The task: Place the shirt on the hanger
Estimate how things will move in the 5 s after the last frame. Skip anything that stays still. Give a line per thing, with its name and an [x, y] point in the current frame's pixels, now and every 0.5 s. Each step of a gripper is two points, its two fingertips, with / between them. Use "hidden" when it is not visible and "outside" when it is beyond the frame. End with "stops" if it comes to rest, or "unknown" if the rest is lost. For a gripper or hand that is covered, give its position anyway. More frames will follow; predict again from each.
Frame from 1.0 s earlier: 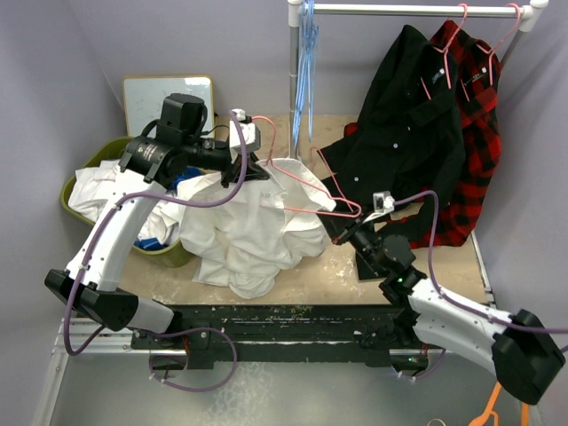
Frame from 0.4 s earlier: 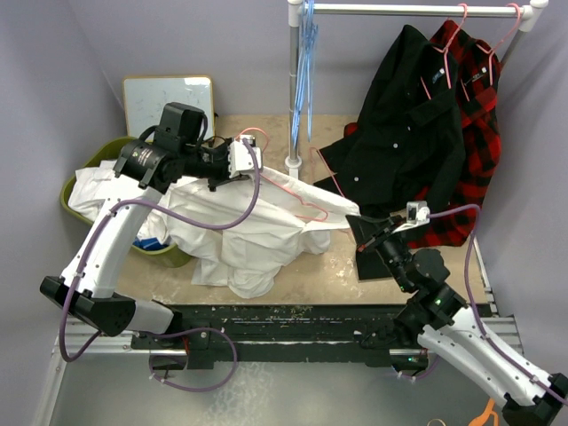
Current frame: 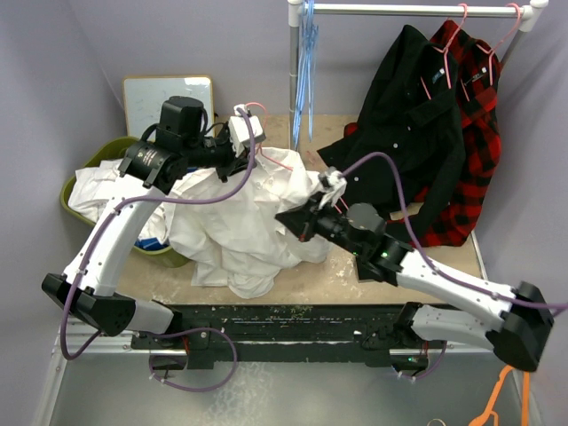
white shirt: [247, 217] [242, 212] [236, 221] [228, 237] [226, 243] [239, 223] [251, 206] [259, 223] [270, 238] [285, 238] [305, 211]
pink wire hanger: [256, 173] [248, 165] [242, 188] [240, 214] [240, 224] [243, 193] [244, 166] [254, 180] [273, 195] [314, 198] [353, 162]
pink wire hanger: [334, 199] [332, 202] [332, 207] [332, 220] [332, 222] [334, 237] [325, 272] [327, 288] [332, 292] [336, 299] [337, 302]
robot's left gripper: [256, 161]/[257, 162] [251, 148]/[252, 149] [244, 170]/[244, 171] [243, 199]/[243, 200] [246, 207]/[245, 208] [248, 198]/[248, 200] [249, 124]/[249, 125] [257, 163]/[257, 164] [236, 154]/[244, 193] [205, 138]/[225, 176] [187, 133]/[214, 167]
robot's right gripper: [277, 214]/[277, 214] [230, 195]/[231, 195] [295, 236]/[313, 206] [283, 257]/[296, 222] [277, 244]/[278, 239] [277, 231]/[277, 230] [285, 151]/[285, 151] [286, 189]/[287, 189] [303, 213]/[304, 212] [327, 240]/[327, 240] [340, 202]/[340, 202]

